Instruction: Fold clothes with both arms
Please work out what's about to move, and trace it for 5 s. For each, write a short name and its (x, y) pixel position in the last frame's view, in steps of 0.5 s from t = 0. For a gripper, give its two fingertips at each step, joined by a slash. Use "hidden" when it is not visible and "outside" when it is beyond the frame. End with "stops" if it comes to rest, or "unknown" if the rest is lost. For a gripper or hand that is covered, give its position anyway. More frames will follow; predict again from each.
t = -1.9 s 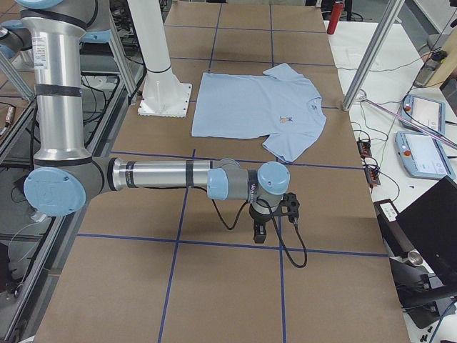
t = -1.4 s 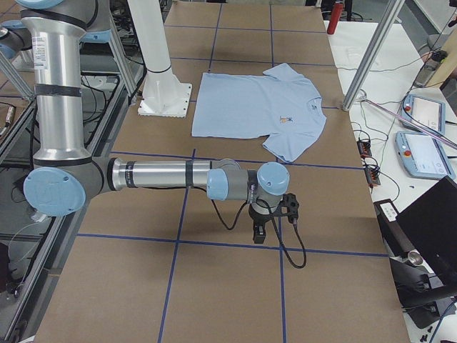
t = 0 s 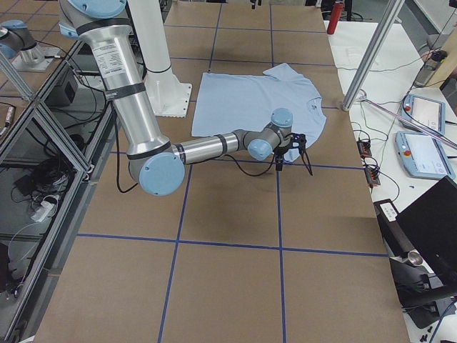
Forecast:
robot's left gripper: (258, 6)/(252, 10) (258, 7)/(252, 10) (258, 7)/(252, 10) (258, 7)/(252, 10) (258, 7)/(252, 10) (260, 8)/(255, 11) (269, 31)/(266, 35) (276, 50)/(275, 55) (284, 58)/(285, 62) (286, 61)/(286, 65) (283, 64)/(283, 67)
robot's right gripper: (279, 154)/(279, 170) (285, 154)/(283, 166) (288, 156)/(287, 165) (288, 155)/(288, 155) (285, 121)/(285, 122) (290, 105)/(289, 107) (285, 87)/(281, 97) (266, 92)/(262, 108) (252, 107)/(247, 123) (251, 113)/(245, 129) (251, 114)/(245, 130)

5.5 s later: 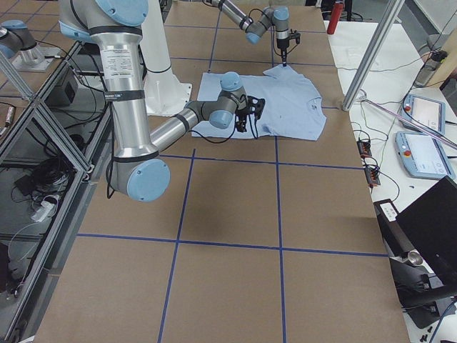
robot's left gripper: (284, 66)/(284, 66) (284, 78)/(284, 78) (284, 87)/(284, 87) (263, 73)/(265, 75) (244, 64)/(246, 64) (241, 60)/(243, 61) (241, 60)/(243, 60) (241, 60)/(244, 60) (232, 63)/(235, 65) (208, 68)/(210, 73) (200, 70)/(202, 75)
robot's right gripper: (251, 115)/(245, 131) (250, 118)/(244, 134) (250, 119)/(244, 135) (248, 117)/(241, 132) (223, 113)/(215, 126) (201, 119)/(193, 129) (196, 128)/(189, 136) (193, 133)/(193, 134) (194, 132)/(194, 132) (194, 128)/(194, 128) (194, 128)/(194, 128)

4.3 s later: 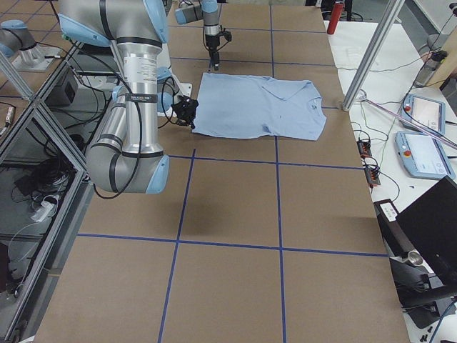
light blue T-shirt: (258, 107) (258, 107) (258, 107) (258, 107) (258, 107) (259, 107) (260, 106) (261, 106) (266, 106) (273, 106) (280, 106)
robot's left gripper: (214, 67)/(216, 71) (202, 70)/(204, 74) (200, 72)/(202, 76) (202, 72)/(203, 77) (202, 76)/(203, 77) (202, 75)/(202, 75) (196, 63)/(196, 63) (204, 56)/(204, 56) (244, 57)/(244, 57) (278, 60)/(278, 60) (293, 67)/(293, 67)
robot's right gripper: (194, 128)/(194, 128) (194, 127)/(194, 128) (194, 128)/(193, 128) (194, 128)/(194, 128) (194, 128)/(194, 129) (194, 128)/(194, 129) (187, 122)/(187, 122) (200, 108)/(200, 108) (242, 112)/(242, 113) (280, 123)/(280, 123) (300, 133)/(300, 134)

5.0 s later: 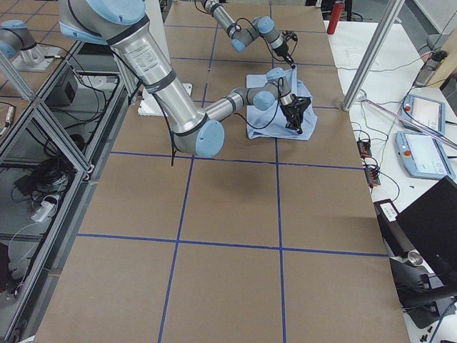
light blue T-shirt: (281, 106) (281, 107) (281, 107) (281, 107) (281, 107) (281, 107) (280, 108) (279, 108) (255, 115) (225, 123) (218, 125)
robot's left gripper: (293, 67)/(293, 67) (295, 68)/(295, 68) (295, 66)/(296, 67) (294, 65)/(296, 66) (293, 65)/(295, 67) (293, 66)/(294, 67) (292, 66)/(294, 67) (293, 66)/(294, 67) (292, 65)/(294, 66) (280, 63)/(281, 64) (257, 70)/(259, 70)
robot's right gripper: (301, 133)/(300, 134) (306, 132)/(306, 132) (309, 125)/(305, 131) (280, 127)/(274, 135) (260, 128)/(252, 138) (261, 127)/(253, 137) (257, 131)/(249, 139) (252, 133)/(251, 134) (217, 124)/(217, 124) (176, 117)/(173, 120) (198, 109)/(186, 120)

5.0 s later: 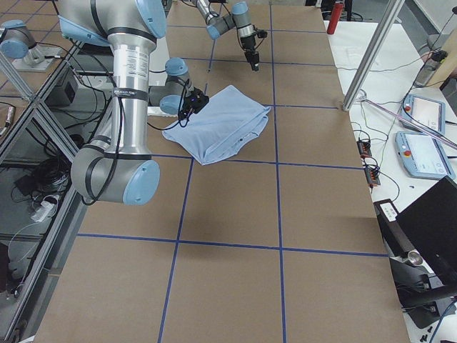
light blue T-shirt: (218, 125) (218, 125) (218, 125) (220, 124) (223, 122) (228, 119) (244, 110) (259, 106) (266, 103) stops
robot's left gripper: (254, 71)/(256, 71) (231, 81)/(234, 84) (226, 85)/(229, 89) (227, 87)/(230, 90) (230, 87)/(230, 88) (244, 80)/(244, 80) (277, 75)/(277, 75) (299, 81)/(299, 81) (302, 82)/(302, 82) (298, 75)/(300, 76) (289, 66)/(290, 66)
robot's right gripper: (201, 108)/(189, 120) (229, 106)/(217, 120) (242, 101)/(231, 115) (244, 102)/(233, 116) (244, 103)/(233, 117) (244, 104)/(233, 117) (244, 105)/(233, 119) (247, 104)/(237, 117) (252, 100)/(242, 114) (252, 97)/(244, 108) (236, 99)/(233, 109)

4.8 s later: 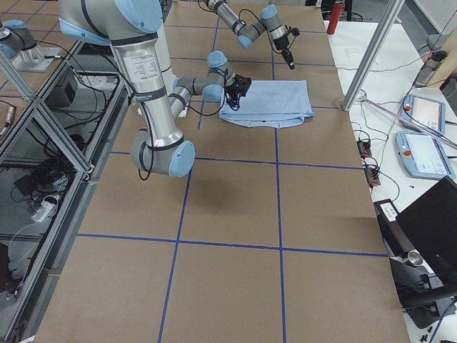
robot's left gripper: (292, 69)/(293, 70) (288, 65)/(289, 66) (287, 65)/(289, 66) (287, 66)/(289, 66) (287, 66)/(288, 66) stops
robot's right gripper: (245, 97)/(239, 107) (232, 104)/(231, 110) (230, 108)/(231, 111) (230, 110)/(230, 111) (229, 111)/(229, 111) (228, 115)/(228, 115) (228, 112)/(228, 116) (229, 107)/(225, 114) (227, 109)/(222, 117) stops

